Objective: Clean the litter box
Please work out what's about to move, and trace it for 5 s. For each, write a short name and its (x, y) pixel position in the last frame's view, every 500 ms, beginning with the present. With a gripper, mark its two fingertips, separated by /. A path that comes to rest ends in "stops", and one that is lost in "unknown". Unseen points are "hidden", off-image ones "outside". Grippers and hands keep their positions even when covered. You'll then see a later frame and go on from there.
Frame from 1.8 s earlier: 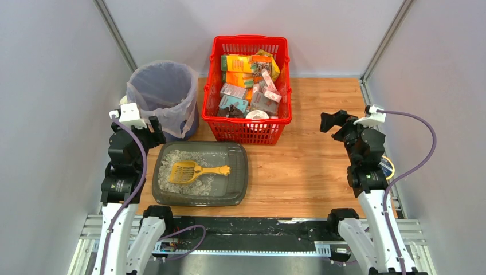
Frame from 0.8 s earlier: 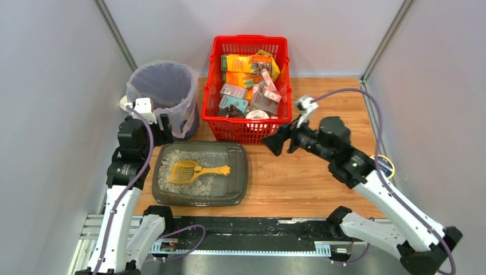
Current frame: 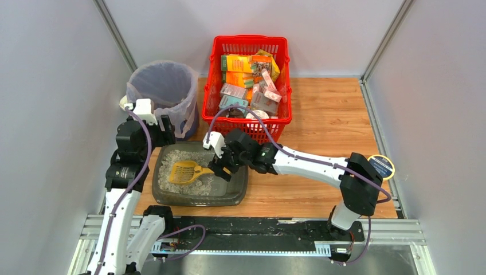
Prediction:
yellow litter scoop: (196, 172) (196, 172) (197, 172) (200, 170) (211, 165) (216, 169) (216, 173) (217, 178) (219, 180) (218, 178) (216, 176)
robot's left gripper: (154, 126)/(173, 126) (156, 126)/(175, 126) (165, 125)/(184, 127) (174, 123)/(192, 129) (199, 133)/(212, 146) (224, 153)/(230, 170) (232, 162)/(236, 179) (234, 169)/(236, 177) (237, 174)/(237, 177) (233, 167)/(234, 171) (229, 165)/(231, 169)
robot's right gripper: (216, 174)/(223, 157) (220, 177)/(224, 161) (222, 173)/(224, 164) (226, 171)/(228, 163) (241, 172)/(245, 163) (248, 174)/(252, 165) (248, 176)/(251, 167) (247, 177)/(251, 168) (248, 175)/(253, 162) (250, 165)/(262, 150) (242, 163)/(250, 155)

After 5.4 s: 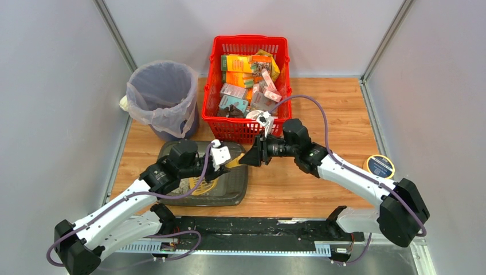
yellow litter scoop: (215, 175) (220, 164) (224, 156) (225, 154) (221, 158) (226, 162) (236, 159) (246, 156) (241, 161) (232, 167) (225, 170)
dark gray litter box: (200, 173) (200, 173) (200, 173) (200, 173) (200, 173) (200, 173) (208, 173) (218, 171) stops
robot's left gripper: (229, 165)/(231, 169) (222, 155)/(230, 171) (201, 149)/(215, 163) (163, 148)/(185, 152) (152, 152)/(172, 154) (158, 153)/(170, 156) (165, 153)/(172, 156) (181, 152)/(195, 159) (173, 159)/(189, 161) (178, 163)/(183, 164) (180, 162)/(183, 163)
robot's right gripper: (239, 161)/(241, 159) (243, 158)/(244, 158) (244, 159)/(245, 158) (239, 161)/(241, 160) (231, 153)/(233, 153) (238, 157)/(240, 157) (245, 156)/(247, 156) (260, 153)/(262, 153) (260, 155)/(261, 155) (244, 163)/(245, 163) (238, 169)/(240, 169)

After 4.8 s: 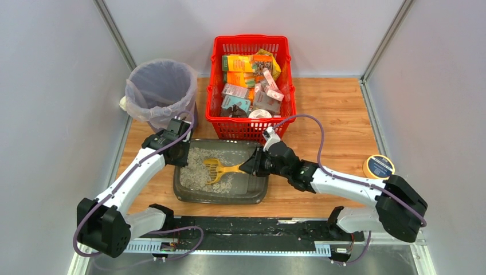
robot's left gripper: (179, 163)/(183, 163) (180, 162)/(183, 163) (184, 160)/(187, 161) (185, 160)/(188, 161) (186, 160)/(189, 160) (185, 159)/(193, 162) (185, 160)/(194, 162) (185, 160)/(194, 162) (184, 158)/(198, 162) (180, 148)/(197, 154) (175, 125)/(194, 132)
robot's right gripper: (240, 168)/(242, 168) (235, 169)/(237, 169) (242, 171)/(243, 171) (241, 172)/(242, 172) (243, 176)/(255, 174) (241, 180)/(254, 167) (231, 182)/(238, 167) (226, 180)/(229, 173) (225, 180)/(227, 176) (228, 177)/(230, 173) (234, 175)/(237, 171)

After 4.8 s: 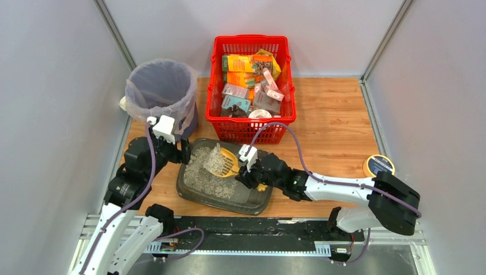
robot's left gripper: (176, 136)/(194, 143) (169, 123)/(189, 129) (165, 122)/(186, 128) (165, 123)/(186, 129) (165, 123)/(185, 129) (166, 123)/(186, 129) (165, 122)/(185, 128) (164, 122)/(185, 128) (165, 123)/(186, 128) (166, 123)/(187, 128) (157, 118)/(180, 120)
robot's right gripper: (236, 177)/(238, 173) (234, 179)/(237, 175) (232, 182)/(235, 178) (230, 182)/(233, 179) (233, 182)/(237, 178) (234, 182)/(238, 179) (234, 182)/(237, 178) (235, 186)/(238, 182) (239, 182)/(242, 178) (239, 181)/(243, 178) (244, 176)/(247, 172)

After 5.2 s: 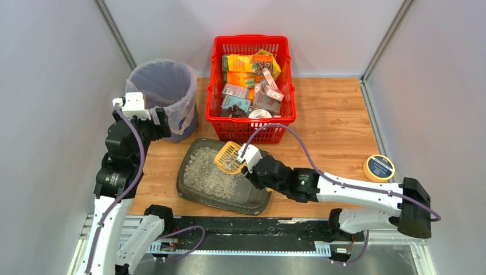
yellow litter scoop: (240, 164) (233, 154) (232, 152) (231, 151) (224, 150) (215, 133) (203, 110) (194, 97) (190, 97) (188, 100) (190, 101)
blue bin with plastic liner: (163, 100) (163, 100) (167, 101) (172, 102) (174, 105) stops
robot's left gripper: (141, 115)/(166, 114) (127, 107)/(150, 100) (130, 107)/(143, 101) (138, 104)/(141, 103) (141, 104)/(142, 104) stops
robot's right gripper: (247, 175)/(250, 171) (240, 165)/(243, 160) (239, 165)/(242, 160) (237, 162)/(240, 158) (231, 165)/(234, 160) (224, 148)/(228, 143) (213, 119)/(217, 114) (207, 103)/(209, 98) (202, 100)/(201, 97) (200, 98)/(198, 96) (200, 102)/(199, 100)

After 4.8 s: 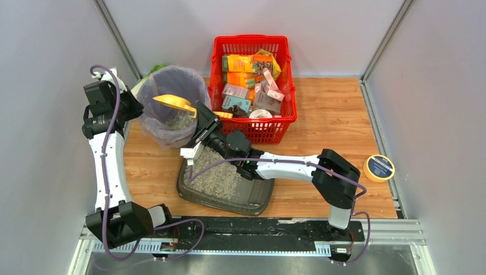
yellow litter scoop: (188, 107) (193, 89) (224, 78) (249, 136) (251, 172) (247, 173) (237, 173) (228, 174) (221, 174) (216, 171) (216, 166)
robot's right gripper: (200, 104)/(198, 102) (205, 91)/(206, 88) (233, 87)/(238, 83) (258, 152)/(261, 147) (258, 181)/(261, 176) (255, 177)/(257, 172) (242, 177)/(244, 173) (232, 179)/(234, 175) (228, 181)/(230, 178) (225, 178)/(227, 174) (224, 172)/(227, 169)

